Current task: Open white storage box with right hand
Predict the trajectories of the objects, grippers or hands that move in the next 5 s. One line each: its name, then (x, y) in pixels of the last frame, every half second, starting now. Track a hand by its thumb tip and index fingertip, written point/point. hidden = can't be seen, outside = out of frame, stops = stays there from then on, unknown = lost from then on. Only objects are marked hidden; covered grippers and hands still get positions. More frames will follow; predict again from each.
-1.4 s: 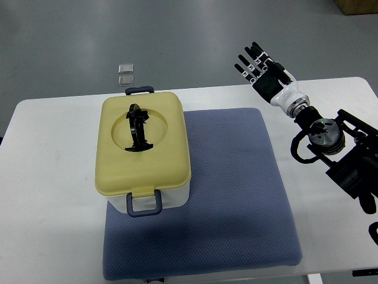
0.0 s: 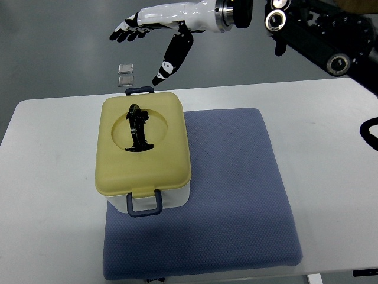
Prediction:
yellow box lid: (143, 144) (143, 144) (143, 144) (143, 146) (139, 145) (125, 92) (234, 79) (280, 93) (287, 129) (243, 146) (237, 151)
white storage box: (145, 155) (145, 155) (145, 155) (145, 156) (146, 159) (146, 159) (146, 159) (146, 159) (146, 158) (146, 158) (138, 159)
right robot hand: (154, 83)/(111, 39) (152, 112)/(110, 73) (151, 137)/(110, 103) (147, 137)/(108, 116) (135, 122)/(119, 121) (140, 55)/(121, 59) (243, 46)/(224, 49) (296, 69)/(279, 68) (292, 111)/(277, 109) (253, 132)/(238, 129) (248, 149)/(226, 123)

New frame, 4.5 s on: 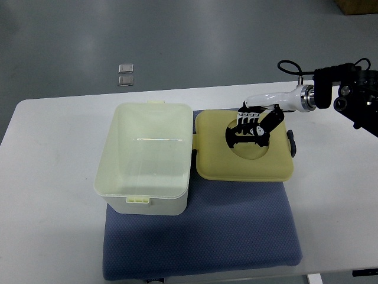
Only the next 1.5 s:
yellow box lid: (243, 146) (237, 151) stops
white storage box: (146, 158) (138, 159) (135, 160) (135, 160)
right robot hand: (253, 132)/(239, 129) (248, 148)/(226, 123) (249, 125)/(232, 86) (296, 71)/(274, 36)

